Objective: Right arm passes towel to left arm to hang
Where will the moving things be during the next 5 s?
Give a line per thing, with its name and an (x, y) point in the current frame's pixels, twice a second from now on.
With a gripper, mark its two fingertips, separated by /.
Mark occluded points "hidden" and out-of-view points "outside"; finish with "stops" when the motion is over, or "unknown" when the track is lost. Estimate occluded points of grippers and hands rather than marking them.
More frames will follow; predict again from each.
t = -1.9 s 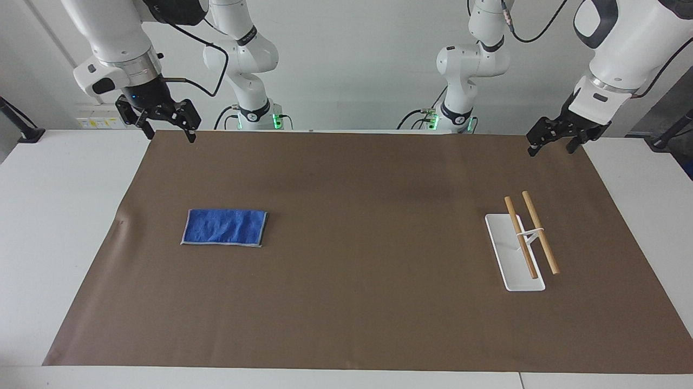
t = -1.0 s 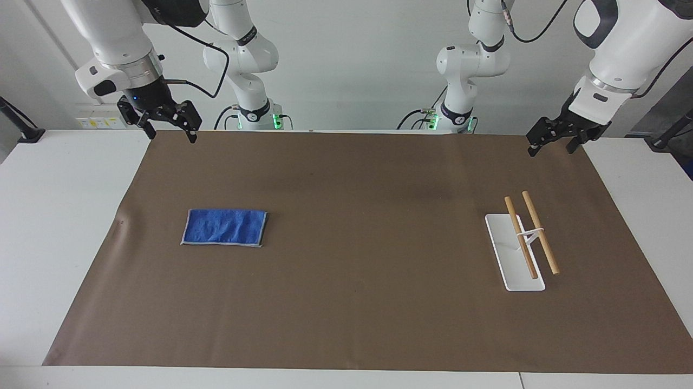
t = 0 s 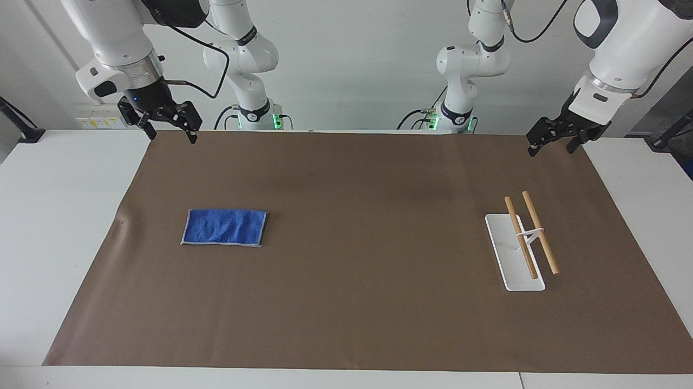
blue towel: (224, 227) (224, 227) (224, 227) (224, 227) (224, 227) (224, 227) (226, 229) (231, 233) (251, 233) (298, 221) (340, 203)
robot's right gripper: (154, 137)/(192, 140) (154, 140)/(192, 143) (168, 182)/(203, 185) (190, 216)/(222, 217) (202, 226)/(232, 225) (200, 229)/(229, 228) (206, 231)/(226, 230) (219, 233)/(220, 233) (240, 227)/(241, 227) (289, 218)/(290, 218) (331, 202)/(331, 202)

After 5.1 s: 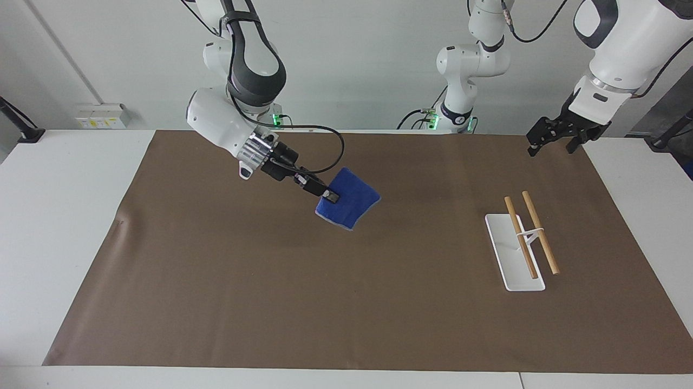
blue towel: (348, 199) (380, 182) (409, 173) (409, 177) (409, 179) (414, 182) stops
robot's left gripper: (534, 153)/(569, 150) (534, 153)/(569, 150) (533, 153)/(568, 150) (514, 168)/(531, 156) (492, 178)/(491, 158) (457, 181)/(447, 160) (461, 185)/(444, 166) (455, 192)/(438, 174) (443, 197)/(431, 181) (435, 195)/(430, 188) (433, 192)/(433, 192)
robot's right gripper: (337, 199)/(337, 199) (364, 186)/(364, 186) (392, 177)/(392, 178) (392, 180)/(392, 181) (391, 183)/(391, 184) (397, 184)/(397, 185) stops

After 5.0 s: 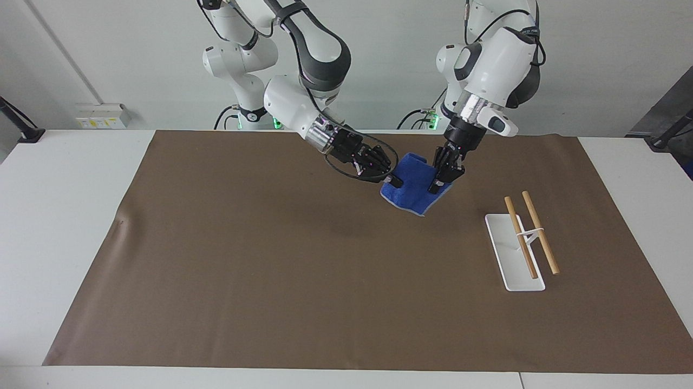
blue towel: (416, 185) (411, 201) (435, 199) (471, 196) (497, 200) (509, 206) (509, 216) (520, 229) (534, 235) (548, 237) (554, 238)
robot's left gripper: (433, 192)/(432, 192) (432, 192)/(432, 192) (443, 195)/(443, 194) (484, 192)/(484, 192) (516, 196)/(516, 195) (526, 200)/(527, 200) (521, 213)/(522, 213) (534, 229)/(534, 229) (566, 237)/(566, 237) (581, 239)/(582, 239) (592, 237)/(593, 237)
robot's right gripper: (401, 184)/(400, 185) (391, 186)/(386, 195) (355, 205)/(364, 203) (328, 220)/(346, 213) (305, 232)/(331, 222) (269, 240)/(300, 228) (230, 223)/(267, 215) (200, 187)/(239, 188) (158, 148)/(197, 154) (147, 138)/(186, 145) (150, 138)/(188, 145)

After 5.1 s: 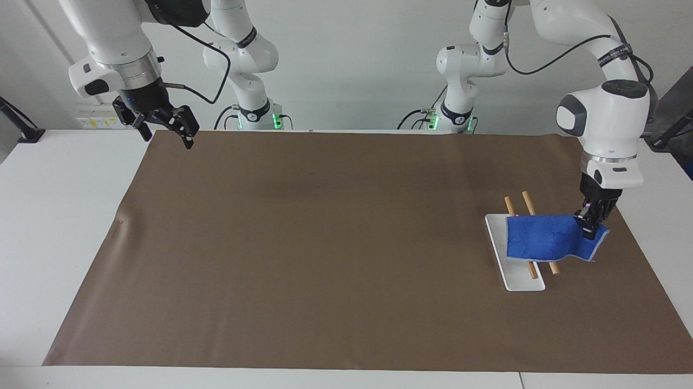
blue towel: (554, 238) (540, 237) (536, 237) (533, 238) (526, 240) stops
robot's left gripper: (590, 237)/(591, 236) (572, 231)/(573, 231) (564, 229)/(565, 229) (560, 228)/(561, 228) (556, 231)/(567, 223) (555, 231)/(576, 217) (563, 223)/(586, 207) (555, 205)/(584, 194) (536, 181)/(568, 173) (528, 154)/(562, 148) (526, 156)/(559, 151)

